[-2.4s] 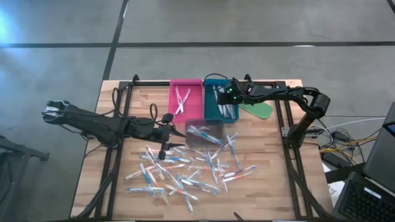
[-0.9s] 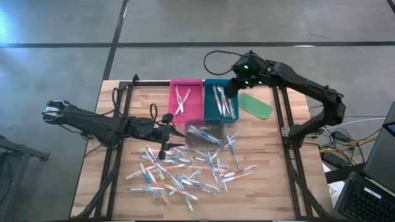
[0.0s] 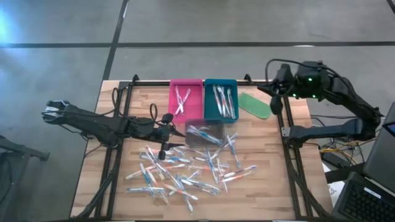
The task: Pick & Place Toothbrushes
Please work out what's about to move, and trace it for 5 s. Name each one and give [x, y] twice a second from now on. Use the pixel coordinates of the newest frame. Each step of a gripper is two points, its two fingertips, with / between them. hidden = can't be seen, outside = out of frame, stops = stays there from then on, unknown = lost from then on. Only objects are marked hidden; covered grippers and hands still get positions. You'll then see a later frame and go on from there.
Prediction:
robot's left gripper: [186, 137]/[185, 144] [186, 135]/[185, 143] [174, 125]/[175, 132] [164, 123]/[167, 129] [161, 135]/[164, 141] [159, 145]/[157, 151] [161, 164]/[157, 170] [166, 166]/[163, 172] [166, 167]/[163, 171] stops
robot's right gripper: [257, 88]/[257, 88] [269, 90]/[269, 90] [283, 90]/[283, 90] [295, 90]/[295, 90] stops

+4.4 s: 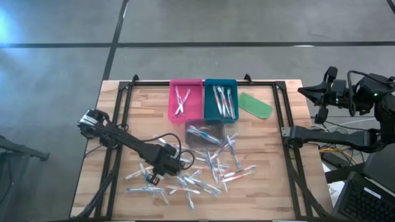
pink wrapped toothbrush: [172, 176] [172, 176] [172, 176] [172, 176] [172, 176] [172, 176] [173, 176] [182, 159] [193, 129] [192, 103] [192, 78]
robot's left gripper: [165, 168]/[164, 170] [164, 169]/[163, 172] [166, 172]/[164, 174] [165, 173]/[164, 175] [166, 172]/[164, 177] [166, 173]/[165, 176] [166, 175]/[166, 175] [178, 167]/[178, 167] [196, 118]/[196, 118] [189, 76]/[189, 76] [189, 82]/[189, 82]

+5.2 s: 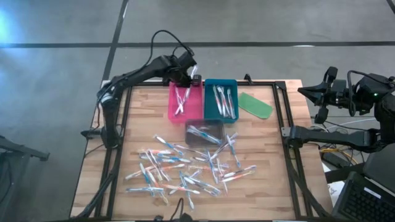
pink wrapped toothbrush: [191, 82] [186, 94] [184, 99] [184, 99] stops
robot's left gripper: [188, 86]/[188, 86] [182, 96]/[182, 96] [183, 100]/[183, 100] [181, 101]/[184, 102] [186, 99]/[190, 99] [187, 94]/[191, 95] [193, 92]/[196, 94] [184, 93]/[187, 97] [190, 120]/[191, 126] [181, 128]/[181, 133] [177, 127]/[177, 133]
robot's right gripper: [295, 90]/[295, 90] [295, 90]/[295, 90] [295, 90]/[295, 90] [295, 90]/[295, 90] [295, 90]/[295, 90] [295, 90]/[295, 90] [295, 90]/[295, 90] [295, 90]/[295, 90] [295, 90]/[295, 90] [307, 70]/[307, 70] [283, 66]/[283, 66]

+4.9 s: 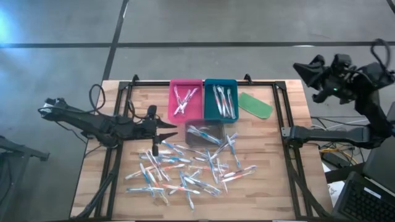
orange wrapped toothbrush: [182, 189] [182, 189] [182, 189] [182, 189] [182, 189] [182, 189] [182, 188] [182, 187] [182, 186] [183, 184] [185, 180]
robot's left gripper: [177, 126]/[177, 132] [177, 129]/[177, 135] [178, 136]/[177, 141] [174, 156]/[173, 161] [172, 172]/[170, 177] [174, 178]/[173, 183] [175, 182]/[174, 187] [176, 187]/[175, 192] [176, 187]/[176, 190] [175, 183]/[175, 183] [186, 169]/[186, 169]
robot's right gripper: [290, 66]/[290, 66] [260, 67]/[260, 67] [249, 86]/[249, 86] [242, 124]/[242, 124] [243, 142]/[243, 142] [244, 154]/[244, 154] stops

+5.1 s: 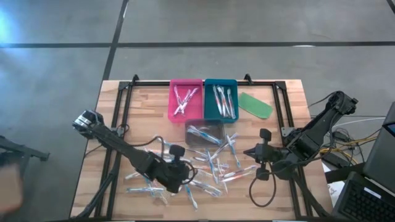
orange wrapped toothbrush: [186, 179] [199, 162] [202, 157] [204, 152] [206, 150] [206, 150] [206, 150] [207, 150] [206, 146] [208, 121] [211, 89]
robot's left gripper: [189, 168]/[189, 168] [199, 160]/[199, 160] [204, 145]/[204, 145] [202, 145]/[202, 145] [204, 146]/[204, 146] [204, 146]/[204, 146] [204, 146]/[204, 146] [204, 146]/[204, 146] [202, 141]/[200, 149] [188, 126]/[188, 134] [183, 125]/[183, 133]
robot's right gripper: [244, 153]/[244, 153] [238, 152]/[238, 152] [232, 146]/[232, 146] [220, 148]/[221, 143] [213, 154]/[215, 145] [207, 152]/[209, 143] [205, 147]/[206, 143] [205, 145]/[205, 145] [205, 146]/[205, 145] [207, 121]/[207, 120] [214, 85]/[214, 84]

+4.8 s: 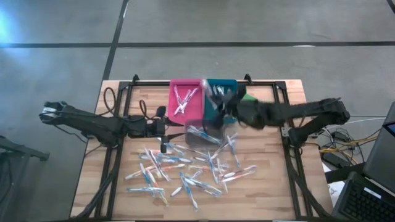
orange wrapped toothbrush: [209, 94] [215, 82] [219, 74] [218, 84] [216, 92] [217, 97] [217, 99] [215, 101] stops
robot's right gripper: [211, 96]/[211, 95] [217, 74]/[218, 74] [220, 82]/[220, 82] [217, 90]/[217, 89] [215, 96]/[216, 96] [215, 99]/[216, 99] [216, 99]/[217, 99] [213, 99]/[217, 99] [210, 86]/[214, 86] [215, 69]/[216, 68] [212, 93]/[212, 93]

